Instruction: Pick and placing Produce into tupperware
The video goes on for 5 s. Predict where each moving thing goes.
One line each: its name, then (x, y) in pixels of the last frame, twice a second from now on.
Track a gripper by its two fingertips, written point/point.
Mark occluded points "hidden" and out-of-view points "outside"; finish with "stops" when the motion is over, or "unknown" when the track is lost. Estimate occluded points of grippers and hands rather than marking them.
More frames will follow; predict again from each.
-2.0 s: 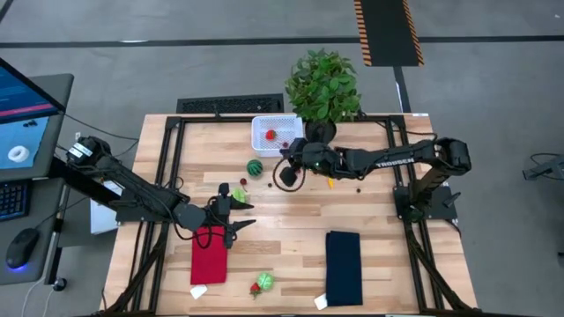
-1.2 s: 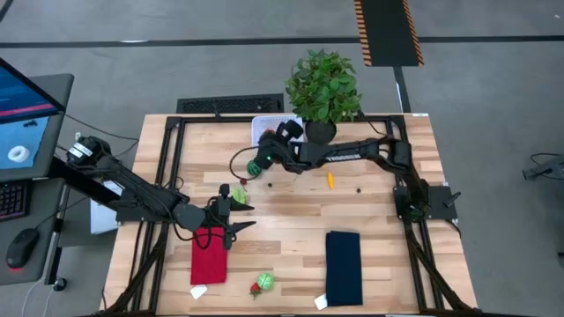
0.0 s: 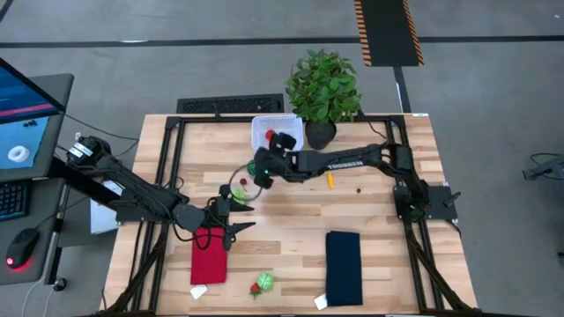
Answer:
robot's left gripper: (255, 210)/(256, 223) (253, 220)/(252, 234) (253, 216)/(253, 230) (254, 220)/(253, 234) (255, 218)/(252, 231) (255, 211)/(253, 224) (255, 199)/(254, 212) (250, 181)/(251, 191) (244, 161)/(249, 170) (248, 166)/(251, 175) (250, 168)/(252, 177)
robot's right gripper: (264, 156)/(267, 150) (282, 178)/(285, 171) (306, 226)/(305, 218) (316, 252)/(314, 244) (316, 257)/(314, 248) (330, 223)/(327, 215) (347, 196)/(346, 189) (346, 170)/(348, 166) (359, 172)/(363, 170) (363, 186)/(367, 184) (360, 190)/(365, 188)

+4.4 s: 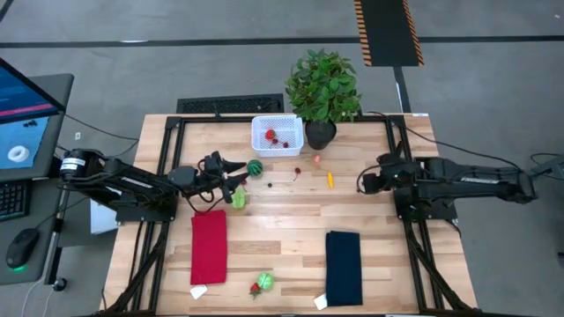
robot's right gripper: (362, 184)/(367, 183) (360, 189)/(365, 188) (357, 189)/(362, 188) (357, 190)/(362, 188) (356, 191)/(361, 189) (357, 191)/(362, 190) (357, 193)/(362, 191) (353, 190)/(356, 189) (325, 175)/(327, 173) (294, 170)/(296, 168) (277, 149)/(279, 147)

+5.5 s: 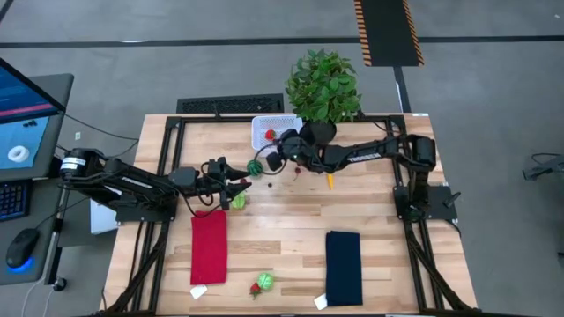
robot's right gripper: (275, 142)/(278, 140) (273, 143)/(281, 138) (265, 164)/(272, 155) (275, 199)/(275, 189) (304, 203)/(302, 192) (321, 195)/(320, 185) (325, 181)/(326, 173) (330, 192)/(328, 182) (345, 197)/(343, 186) (350, 207)/(347, 197) (349, 211)/(346, 202)

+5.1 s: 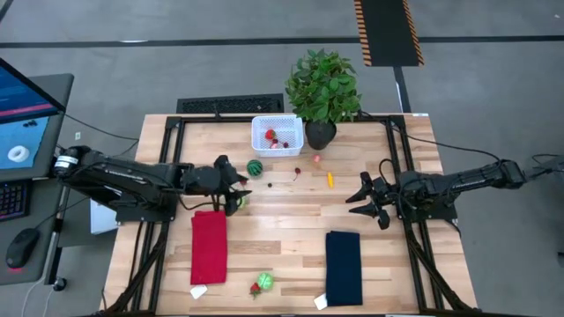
robot's left gripper: (249, 179)/(252, 191) (242, 181)/(245, 192) (243, 181)/(250, 186) (237, 195)/(245, 194) (228, 197)/(238, 194) (236, 197)/(246, 195) (234, 198)/(249, 194) (230, 200)/(247, 195) stops

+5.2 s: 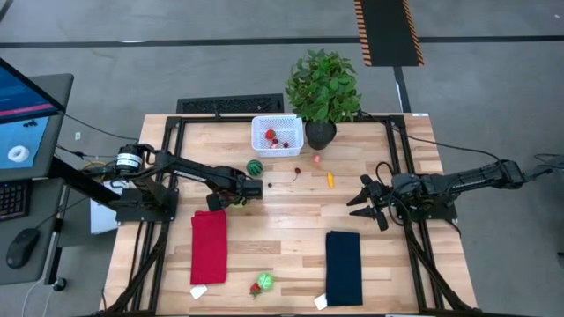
light green toy lettuce: (238, 199) (238, 199) (239, 199) (241, 199) (242, 197) (242, 194) (242, 188) (248, 166) (256, 150) (266, 145) hidden
robot's left gripper: (229, 202)/(246, 197) (231, 201)/(243, 197) (233, 202)/(245, 197) (235, 201)/(246, 198) (238, 198)/(247, 195) (237, 197)/(248, 193) (240, 186)/(251, 183) (249, 165)/(259, 162) (253, 141)/(263, 139) (257, 134)/(267, 132) (259, 143)/(269, 142)

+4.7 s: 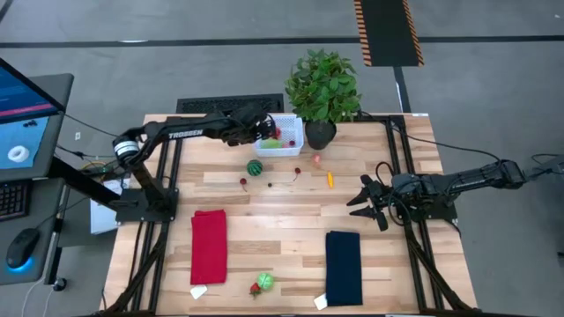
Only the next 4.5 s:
robot's left gripper: (257, 137)/(268, 135) (259, 152)/(270, 153) (253, 175)/(264, 177) (237, 181)/(249, 181) (238, 187)/(250, 184) (239, 192)/(250, 188) (237, 193)/(248, 188) (238, 190)/(245, 187) (241, 192)/(241, 192) (242, 193)/(242, 193)

